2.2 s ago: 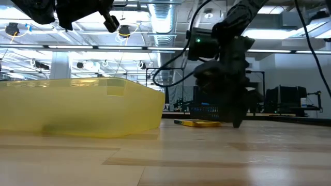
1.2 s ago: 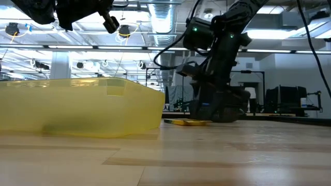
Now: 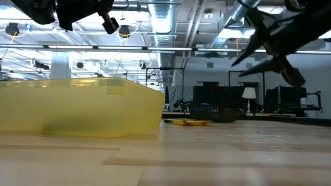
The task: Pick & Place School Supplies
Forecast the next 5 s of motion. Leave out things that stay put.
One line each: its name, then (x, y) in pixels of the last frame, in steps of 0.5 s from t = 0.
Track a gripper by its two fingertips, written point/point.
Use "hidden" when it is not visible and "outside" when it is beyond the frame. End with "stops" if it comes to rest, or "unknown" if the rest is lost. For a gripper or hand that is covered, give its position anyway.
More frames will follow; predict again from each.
yellow crayon box: (186, 122) (186, 122) (186, 122) (186, 122) (186, 122) (181, 122) (172, 122) (167, 122) stops
robot's left gripper: outside outside outside outside outside outside outside (128, 22)/(128, 20) (137, 65)/(137, 63) (154, 63)/(154, 61) (151, 96)/(153, 85)
robot's right gripper: (233, 66)/(238, 74) (228, 102)/(234, 111) (212, 112)/(218, 120) (210, 121)/(217, 128) (218, 120)/(225, 127) (201, 119)/(208, 126) (181, 119)/(186, 126) (194, 110)/(201, 116) (195, 98)/(201, 104) (194, 95)/(201, 104) (190, 92)/(201, 104)

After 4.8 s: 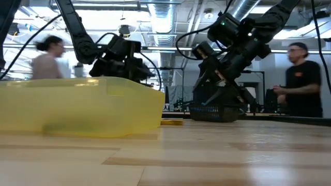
robot's left gripper: (153, 85)/(154, 76) (153, 99)/(155, 89) (158, 93)/(159, 83) stops
robot's right gripper: (193, 93)/(204, 105) (185, 101)/(195, 113) (159, 111)/(168, 123) (177, 116)/(188, 126) (174, 114)/(183, 122) (176, 115)/(185, 125) (172, 112)/(181, 121) (174, 115)/(183, 124) (171, 112)/(180, 122) (168, 113)/(177, 123) (154, 117)/(161, 126)

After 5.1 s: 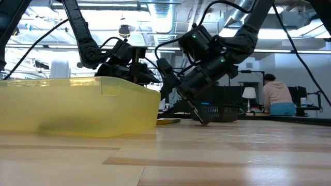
yellow crayon box: (163, 121) (161, 120) (161, 120) (161, 120) (162, 120) (162, 120) (165, 121) (165, 121) (169, 121) (173, 120) (173, 120)
robot's left gripper: (158, 92)/(159, 83) (145, 108)/(147, 101) (152, 109)/(152, 108) (138, 121)/(143, 113) (136, 125)/(142, 118) (143, 127)/(150, 119) (152, 124)/(153, 124) (148, 119)/(152, 113) (150, 128)/(159, 119) (161, 128)/(168, 119) (161, 125)/(168, 116)
robot's right gripper: (154, 117)/(161, 125) (157, 95)/(164, 105) (182, 62)/(186, 68) (202, 41)/(206, 51) (203, 35)/(206, 44) (201, 32)/(204, 41) (201, 32)/(204, 41) (201, 32)/(204, 41) (200, 29)/(202, 38) stops

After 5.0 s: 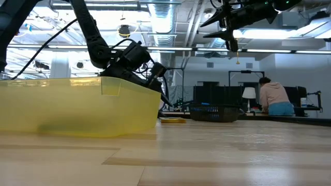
yellow crayon box: (173, 120) (173, 120) (173, 120) (176, 120) (179, 120) stops
robot's left gripper: (161, 125)/(168, 116) (151, 131)/(159, 124) (150, 133)/(158, 126) (161, 133)/(169, 126) (168, 132)/(174, 127) (180, 125)/(180, 125) (169, 111)/(170, 110) (164, 108)/(168, 103) (166, 107)/(169, 103) stops
robot's right gripper: (200, 28)/(202, 37) (200, 29)/(202, 37) (201, 29)/(203, 37) (199, 25)/(201, 34) (200, 25)/(201, 34) (200, 25)/(201, 34) (210, 55)/(216, 64) (189, 74)/(197, 86) (169, 103)/(177, 114) (195, 112)/(205, 119) (193, 109)/(201, 116)

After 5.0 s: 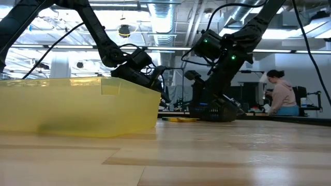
yellow crayon box: (180, 119) (180, 119) (178, 119) (174, 119) (172, 118) (171, 112) (169, 103) (162, 87) (136, 44) (82, 22) (54, 19)
robot's left gripper: (168, 105)/(170, 102) (169, 106)/(171, 102) (170, 106)/(173, 102) (172, 107)/(175, 103) (172, 107)/(175, 103) (173, 105)/(175, 101) (172, 88)/(174, 83) (164, 87)/(166, 83) (168, 86)/(169, 82) stops
robot's right gripper: (193, 109)/(201, 116) (195, 116)/(204, 124) (184, 118)/(192, 126) (186, 119)/(191, 124) (186, 117)/(187, 118) (184, 115)/(184, 115) (172, 104)/(172, 104) (166, 69)/(166, 69) (150, 26)/(150, 26) outside outside

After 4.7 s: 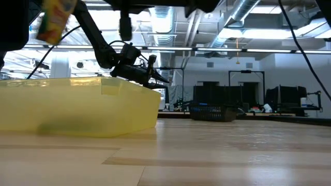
yellow crayon box: (57, 17) (52, 20) (59, 28) (84, 52) (98, 95) (77, 114) stops
robot's left gripper: (168, 86)/(169, 82) (168, 86)/(169, 82) (168, 86)/(169, 82) (168, 86)/(169, 82) (168, 86)/(169, 82) (168, 86)/(169, 82) (172, 65)/(172, 60) outside outside outside outside
robot's right gripper: outside outside outside outside/(76, 26) (87, 37)/(99, 60) (96, 42)/(106, 62) outside outside outside outside outside

